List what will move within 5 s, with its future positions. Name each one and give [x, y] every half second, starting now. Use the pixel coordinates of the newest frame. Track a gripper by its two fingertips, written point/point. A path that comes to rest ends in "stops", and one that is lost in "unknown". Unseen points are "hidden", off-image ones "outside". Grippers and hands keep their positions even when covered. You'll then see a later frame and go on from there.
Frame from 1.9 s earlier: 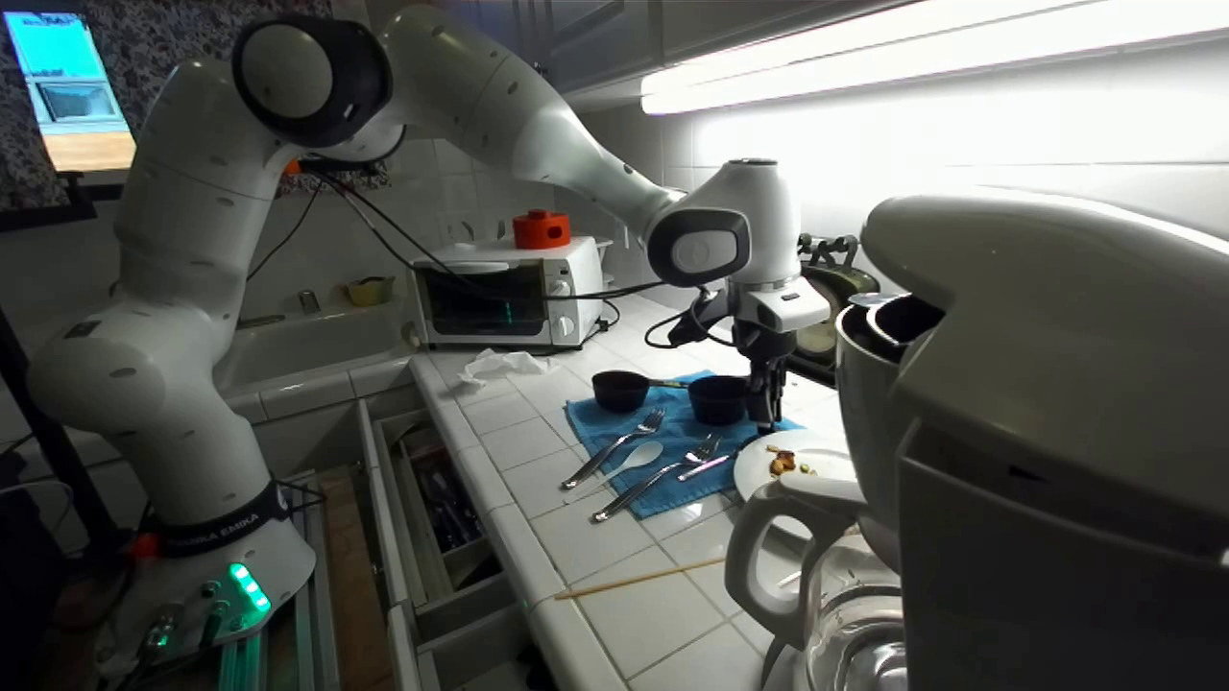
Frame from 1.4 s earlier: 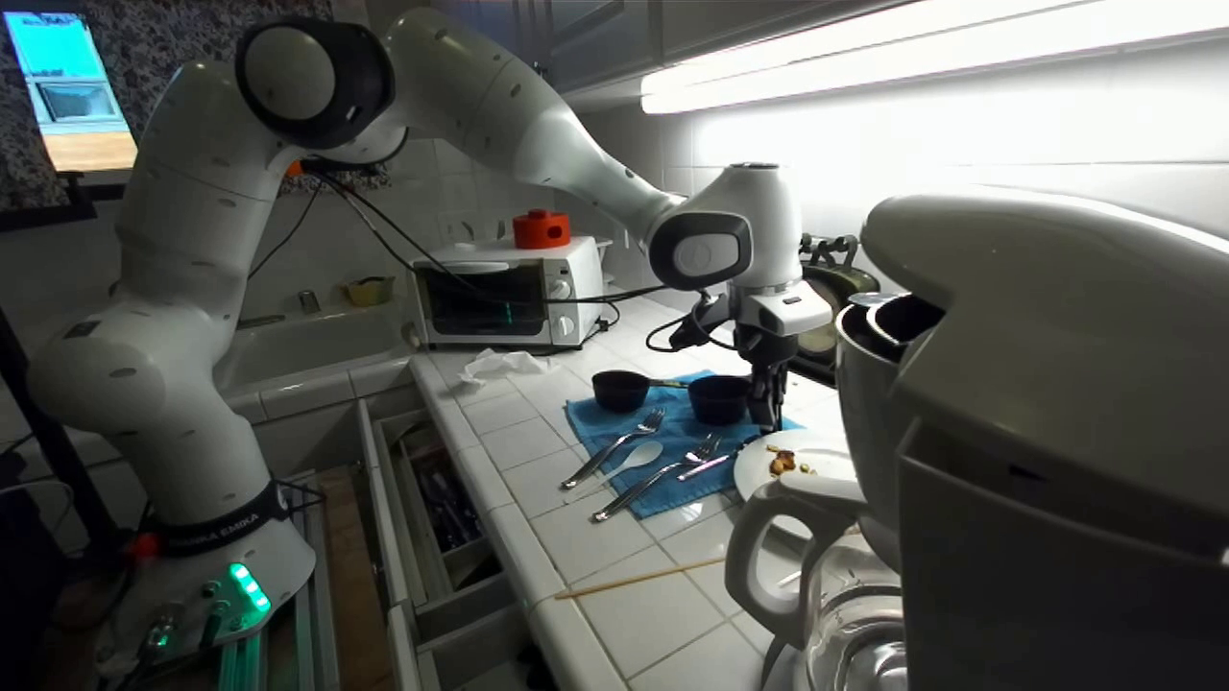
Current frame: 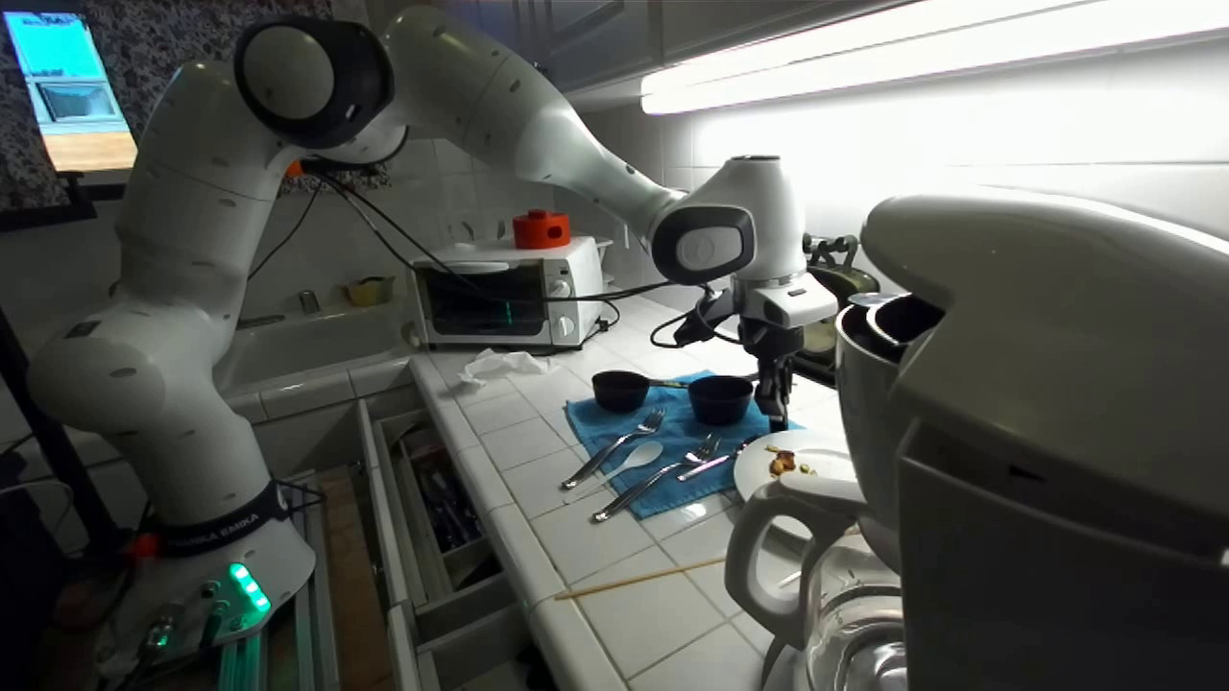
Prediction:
gripper: [778, 433]/[780, 430] [784, 416]/[785, 413] [781, 420]/[782, 417] [774, 438]/[778, 426] [776, 440]/[778, 433] [781, 437]/[782, 435] [784, 433]/[784, 431] [793, 410]/[793, 408] [782, 422]/[784, 411] [779, 439]/[781, 431] [783, 441]/[783, 436]

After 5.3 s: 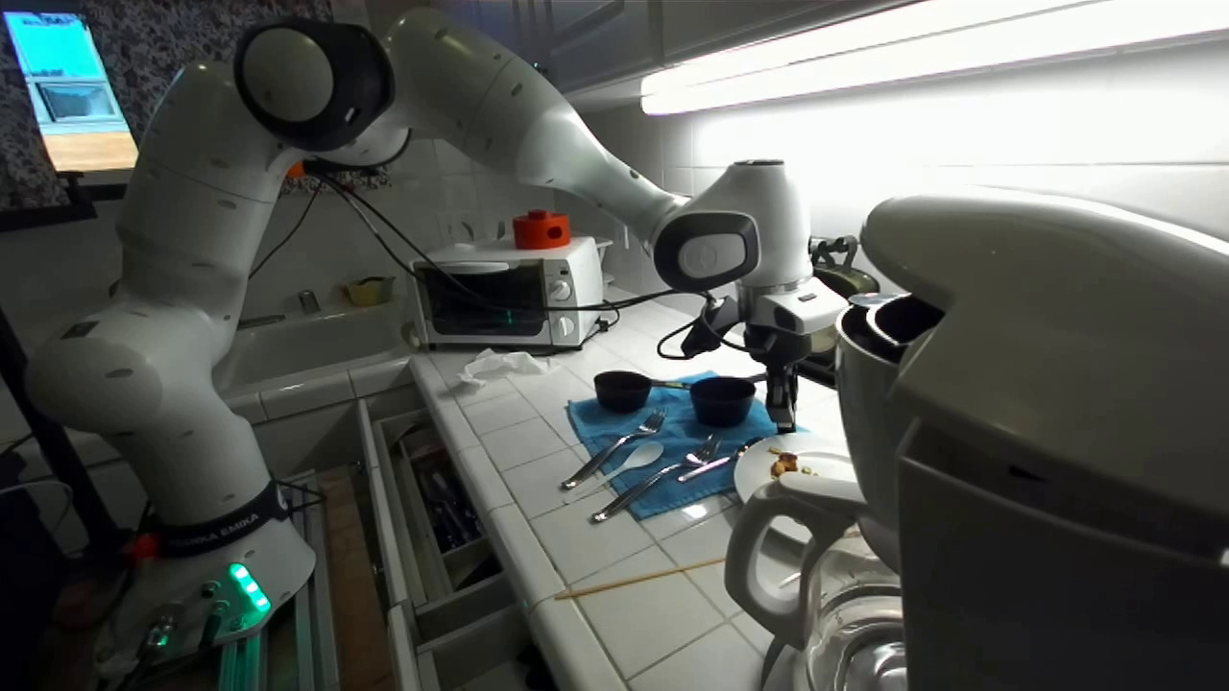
white plate with food scraps: [810, 488] [816, 504] stops

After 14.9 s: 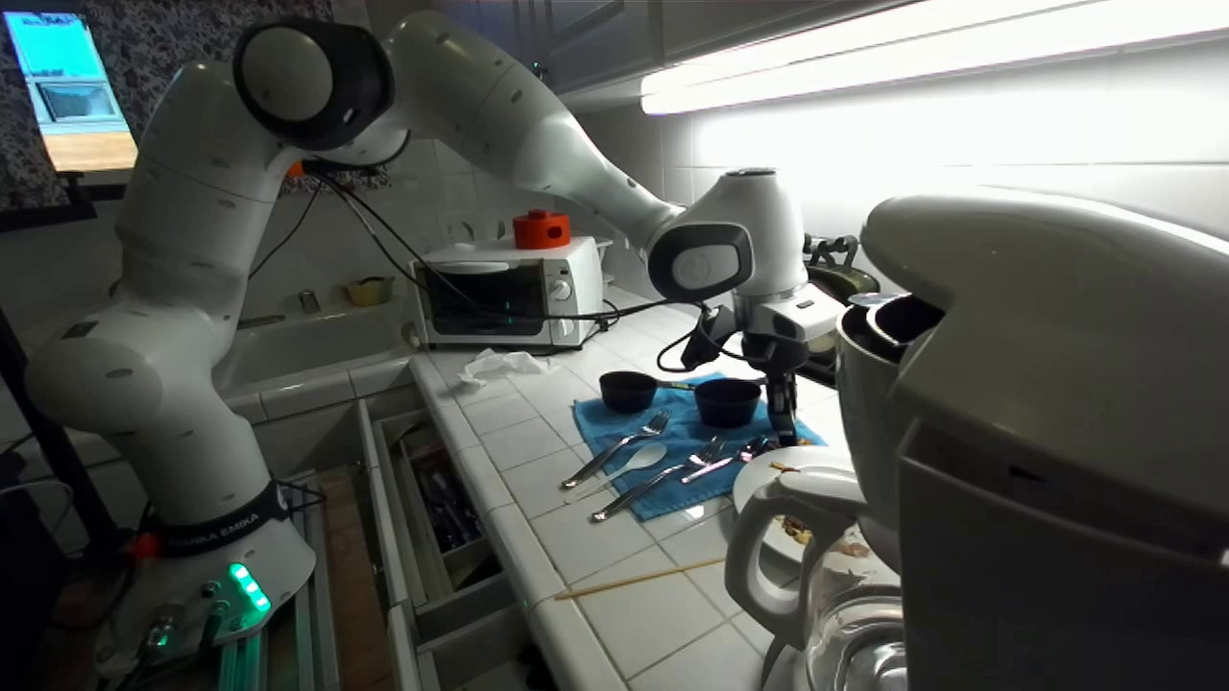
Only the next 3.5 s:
gripper: [788, 447]/[788, 443] [790, 446]/[790, 442] [792, 442]/[792, 438] [799, 427]/[799, 424] [801, 443]/[801, 439] [776, 474]/[780, 461] [739, 446]/[748, 415] [678, 401]/[676, 367]

